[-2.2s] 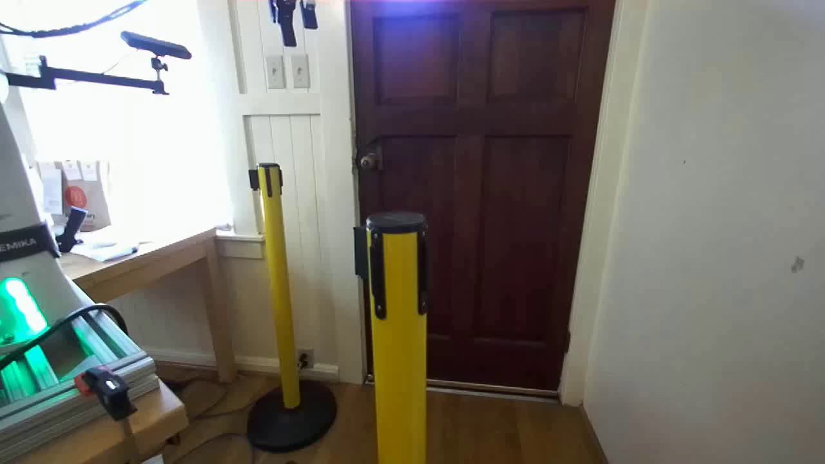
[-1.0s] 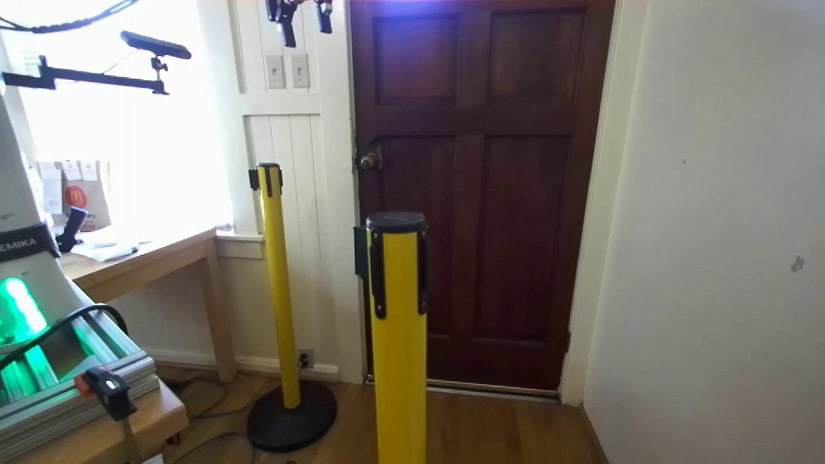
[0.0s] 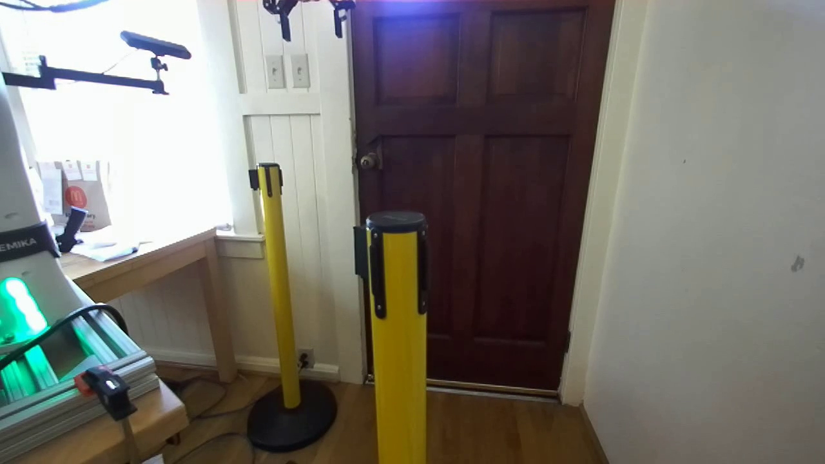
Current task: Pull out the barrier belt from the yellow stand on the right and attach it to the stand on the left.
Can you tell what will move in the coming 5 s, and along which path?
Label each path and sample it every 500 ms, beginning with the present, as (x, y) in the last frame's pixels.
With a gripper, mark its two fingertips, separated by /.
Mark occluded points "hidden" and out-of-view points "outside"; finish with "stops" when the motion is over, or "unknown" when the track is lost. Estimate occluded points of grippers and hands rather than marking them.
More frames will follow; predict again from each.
gripper: (339, 36)/(291, 40) (337, 33)/(283, 33) (334, 29)/(276, 14) (333, 24)/(274, 7) (333, 24)/(274, 7) (333, 25)/(274, 7) (333, 25)/(274, 7) (336, 35)/(277, 18) (341, 102)/(279, 93) (339, 155)/(272, 154) (346, 157)/(280, 157)

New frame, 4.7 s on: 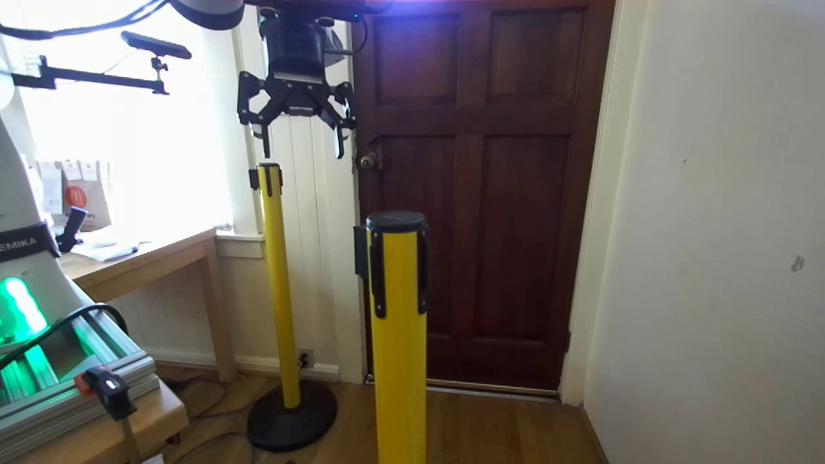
striped barrier belt with black clip: (361, 251) (361, 251) (361, 251) (361, 251) (361, 251) (361, 251) (361, 251) (362, 251) (362, 250) (362, 246) (358, 231)
gripper: (339, 156)/(272, 155) (350, 170)/(285, 173) (352, 197)/(287, 209) (366, 219)/(305, 237) (369, 222)/(308, 239) (373, 227)/(316, 247) (387, 235)/(333, 256) (389, 250)/(364, 262) (377, 258)/(367, 263) (376, 248)/(365, 252) (365, 224)/(356, 226)

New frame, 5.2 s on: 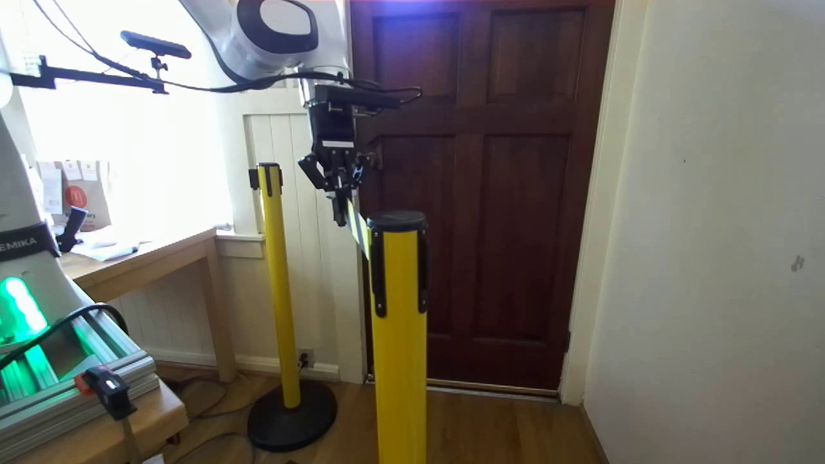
striped barrier belt with black clip: (355, 224) (338, 216) (334, 213) (332, 211) stops
gripper: (349, 212)/(340, 214) (310, 186)/(302, 186) (292, 170)/(285, 170) (293, 171)/(287, 171) (295, 171)/(288, 172) (300, 168)/(294, 168) (291, 166)/(285, 166) (290, 166)/(284, 166) (276, 164)/(270, 164) (274, 161)/(267, 160) (282, 164)/(277, 164)

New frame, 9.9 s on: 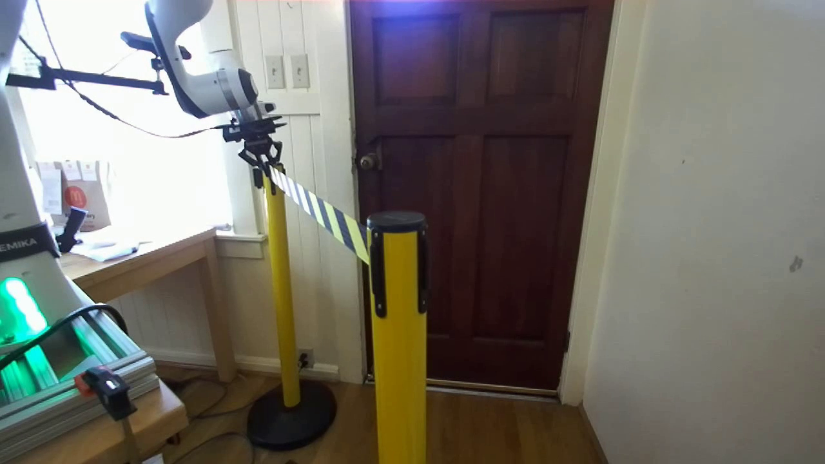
gripper: (274, 174)/(269, 175) (274, 177)/(265, 178) (275, 181)/(252, 184) (273, 170)/(244, 173) (261, 147)/(231, 150) (259, 140)/(229, 141) (262, 151)/(248, 152) (270, 159)/(270, 159) (279, 156)/(278, 156) (281, 157)/(281, 157) (272, 156)/(271, 156)

